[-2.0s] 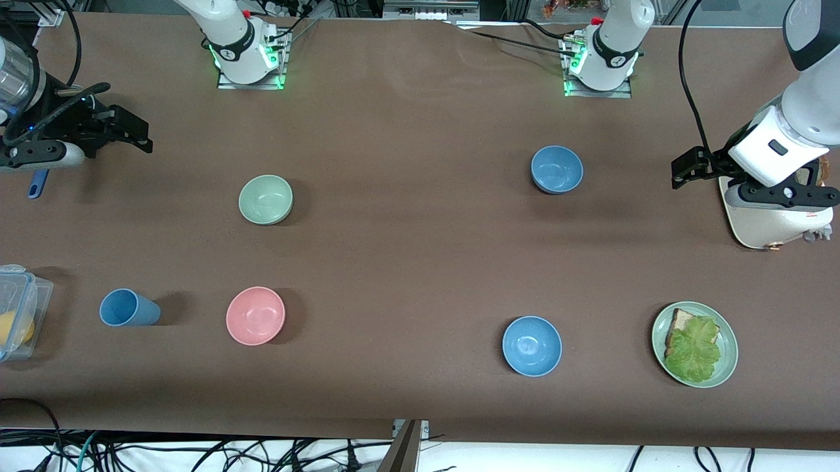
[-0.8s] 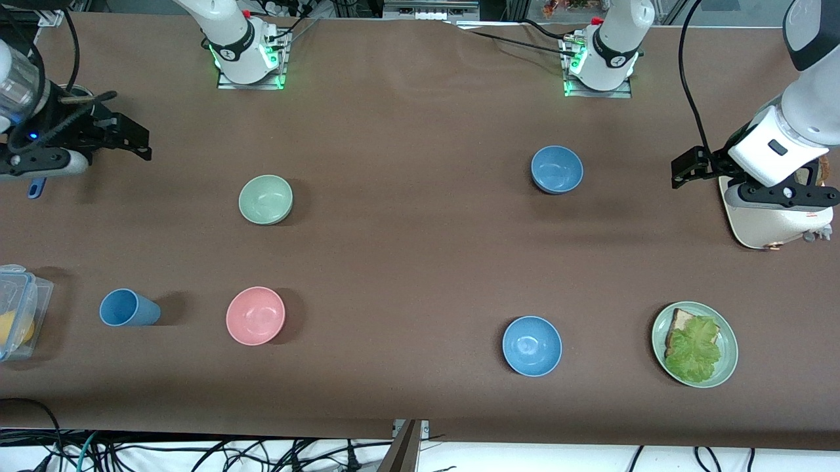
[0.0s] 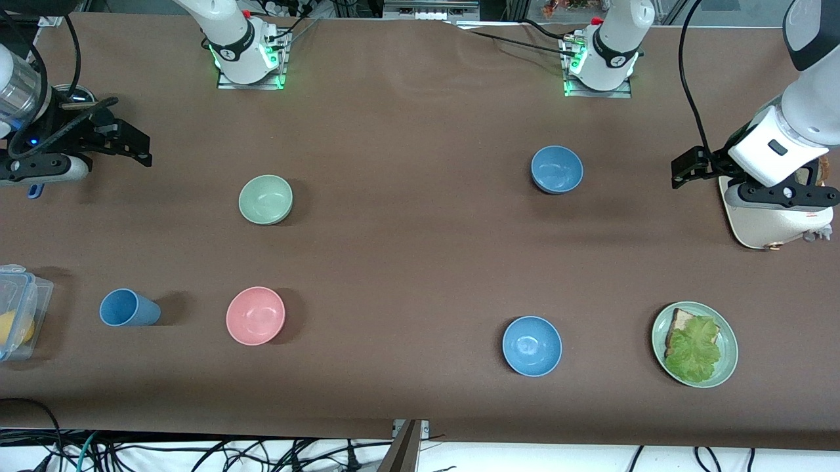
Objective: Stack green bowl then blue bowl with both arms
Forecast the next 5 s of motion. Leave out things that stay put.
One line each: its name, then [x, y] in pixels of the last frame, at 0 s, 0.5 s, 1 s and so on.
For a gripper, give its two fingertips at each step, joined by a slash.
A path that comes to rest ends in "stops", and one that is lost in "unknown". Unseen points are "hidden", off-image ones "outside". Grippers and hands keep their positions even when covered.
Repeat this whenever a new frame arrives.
green bowl: [265, 199] [265, 199] [265, 199] [265, 199] [265, 199] [265, 199] [265, 199] [265, 199] [265, 199] [265, 199] [286, 205]
robot's right gripper: [94, 166]/[148, 161] [93, 173]/[146, 169] [84, 173]/[138, 171] [82, 173]/[134, 171] [86, 176]/[138, 174] [97, 185]/[147, 182] [123, 197]/[170, 194] [156, 202]/[198, 200] [198, 195]/[234, 192] [218, 205]/[249, 203] [237, 208]/[246, 208]

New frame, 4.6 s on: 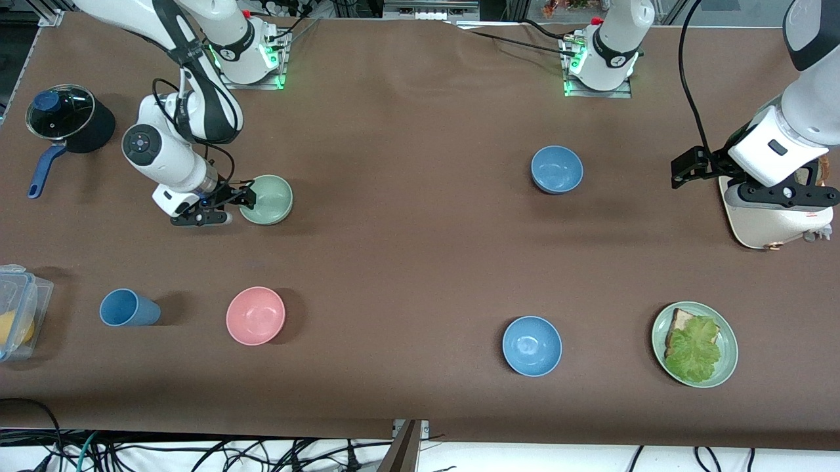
green bowl: [265, 199] [291, 207] [317, 215] [387, 226] [423, 228] stops
robot's left gripper: [675, 183]/[726, 187] [675, 183]/[726, 187] [675, 183]/[726, 186] [675, 182]/[726, 186] [675, 182]/[726, 186] [672, 181]/[723, 185] [672, 180]/[723, 183] [666, 175]/[716, 179] [656, 181]/[702, 184] [601, 190]/[638, 193] [556, 176]/[589, 185]
robot's right gripper: [222, 207]/[251, 205] [241, 208]/[245, 208] [273, 214]/[275, 214] [364, 221]/[366, 221] [398, 224]/[400, 224] [384, 227]/[405, 233] [302, 233]/[339, 246] [182, 211]/[226, 218] [159, 197]/[204, 200] [132, 183]/[177, 188] [133, 182]/[178, 186]

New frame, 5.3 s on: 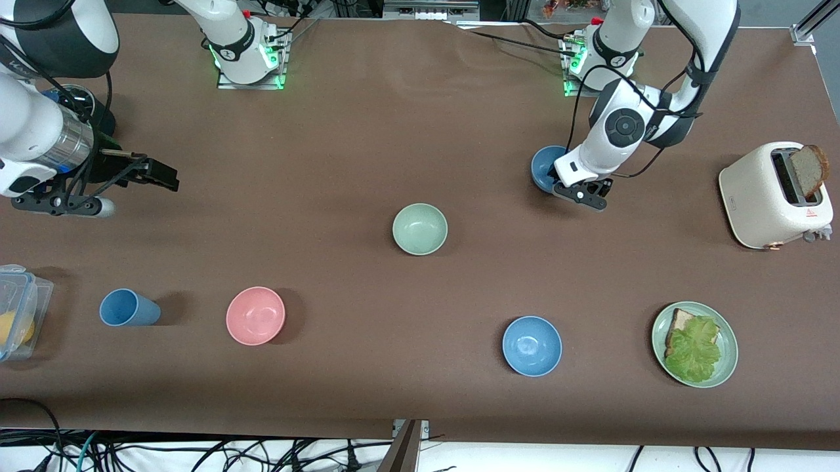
blue bowl: [556, 169] [559, 175] [556, 189] [517, 200] [460, 216] [424, 226] stops
robot's left gripper: [556, 181]/[587, 193] [569, 190]/[578, 194] [580, 199]/[583, 200] [534, 211]/[537, 212] [451, 225]/[454, 225] [447, 232]/[450, 232] [438, 226]/[446, 228] [434, 225]/[466, 232] [521, 219]/[565, 218] [627, 198]/[675, 197] [672, 176]/[720, 177]

